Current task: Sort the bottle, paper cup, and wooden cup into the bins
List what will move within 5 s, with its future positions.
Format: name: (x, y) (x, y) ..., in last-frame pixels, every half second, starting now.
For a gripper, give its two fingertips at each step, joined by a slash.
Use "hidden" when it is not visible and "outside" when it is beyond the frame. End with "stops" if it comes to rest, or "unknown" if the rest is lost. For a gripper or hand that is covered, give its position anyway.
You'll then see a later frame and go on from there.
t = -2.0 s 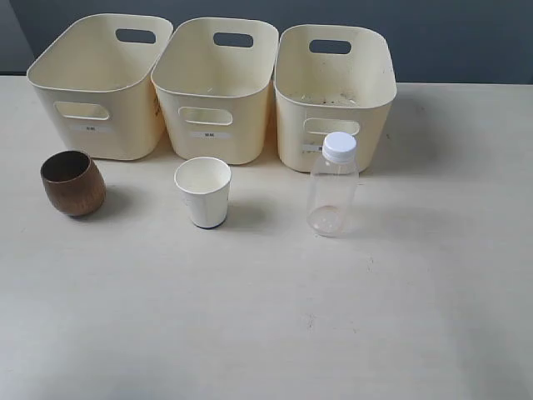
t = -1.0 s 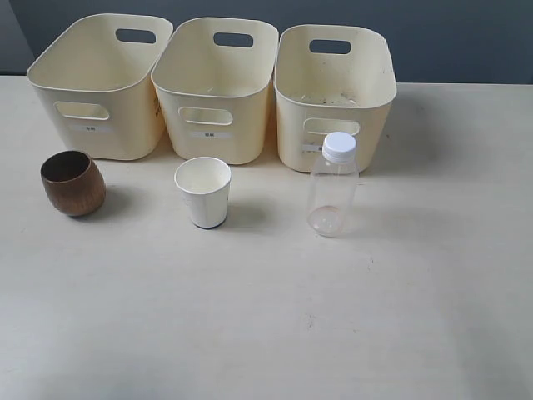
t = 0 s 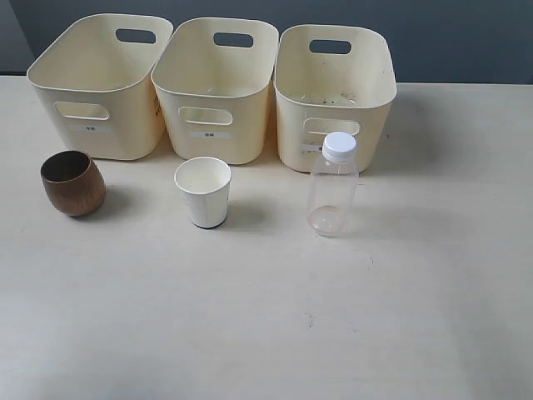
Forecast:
robot's right gripper: outside outside outside outside outside outside (397, 49)/(397, 49) (379, 98)/(379, 98) (343, 131)/(379, 104) (332, 145)/(370, 119) (323, 147)/(365, 122)

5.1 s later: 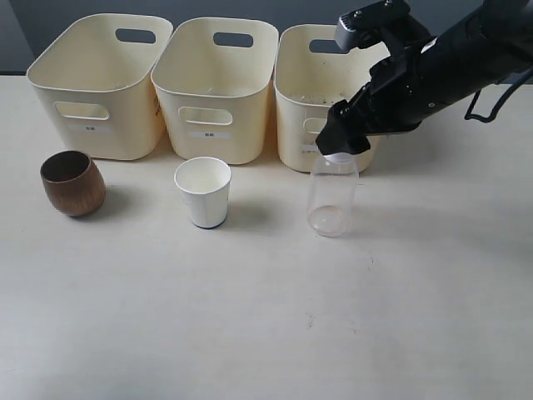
clear plastic bottle with white cap: (332, 185) (332, 185) (332, 185) (332, 185) (335, 160) (338, 129) (326, 85) (310, 38) (321, 74) (322, 85) (321, 87)
robot's right gripper: (321, 146)/(364, 122) (315, 141)/(358, 118) (307, 156)/(348, 134) (309, 165)/(347, 142) (318, 163)/(343, 148) (324, 137)/(349, 119) outside (298, 22)/(326, 6) (310, 50)/(336, 37) (310, 70)/(334, 60) (309, 71)/(334, 61)

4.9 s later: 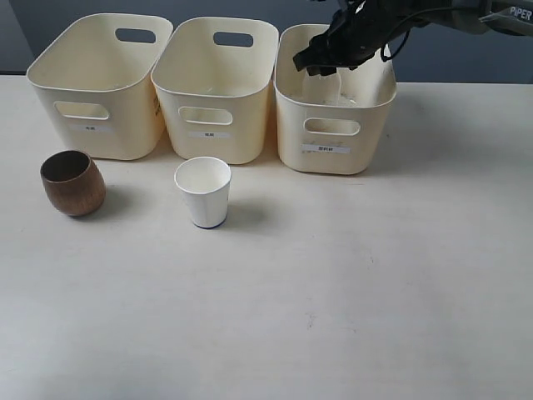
white paper cup: (204, 193) (204, 193) (204, 193) (204, 193) (204, 193) (204, 193) (203, 187) (194, 139) (169, 12) (194, 37) (219, 62)
robot's right gripper: (309, 71)/(334, 60) (304, 73)/(337, 60) (304, 56)/(340, 44) (269, 38)/(299, 14) (169, 132)/(193, 95) (187, 196)/(204, 162) (184, 202)/(199, 169) (181, 141)/(181, 140) (159, 13)/(160, 12) (203, 58)/(204, 57) (206, 66)/(207, 65)

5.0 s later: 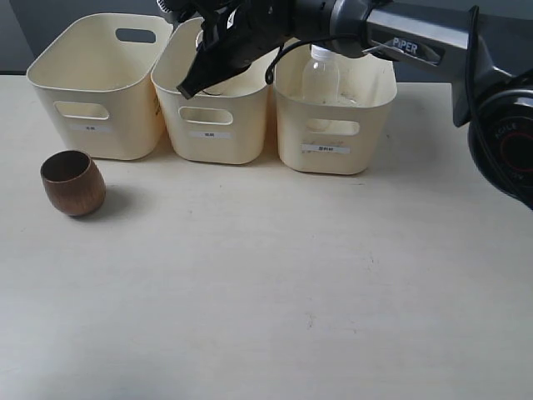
white paper cup: (219, 62) (222, 71) (223, 81) (206, 118) stops
brown wooden cup: (73, 183) (73, 183) (73, 183) (73, 183) (73, 183) (73, 183) (73, 183) (73, 183) (78, 184) (86, 182) (85, 177)
robot's right gripper: (206, 66)/(207, 65) (212, 78)/(212, 78) (209, 94)/(223, 80) (206, 93)/(220, 79) (80, 120)/(85, 93) (85, 205)/(80, 172) (77, 201)/(63, 157) (74, 201)/(60, 158) (85, 205)/(74, 164) (91, 210)/(85, 187) (84, 194)/(83, 188)

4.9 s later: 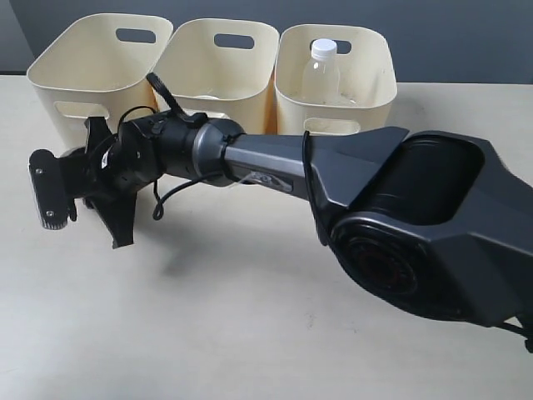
brown wooden cup: (85, 177) hidden hidden (107, 47) (113, 55) (115, 58) hidden (117, 117) (118, 114) (120, 111) (122, 109)
robot's right gripper: (88, 200)/(86, 194) (28, 113)/(28, 106) outside (83, 57)/(86, 52) (99, 67)/(102, 63) (100, 71)/(103, 67) (93, 72)/(106, 57) outside outside outside (78, 16)/(78, 16)

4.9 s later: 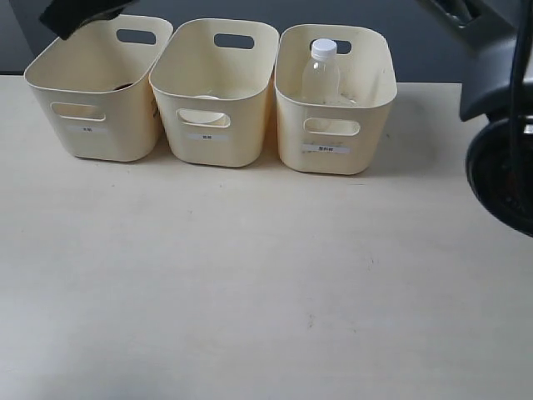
robot's right gripper: (63, 20)/(63, 20) (140, 31)/(140, 31) (295, 17)/(296, 17) (456, 67)/(457, 67) outside outside outside outside outside stops

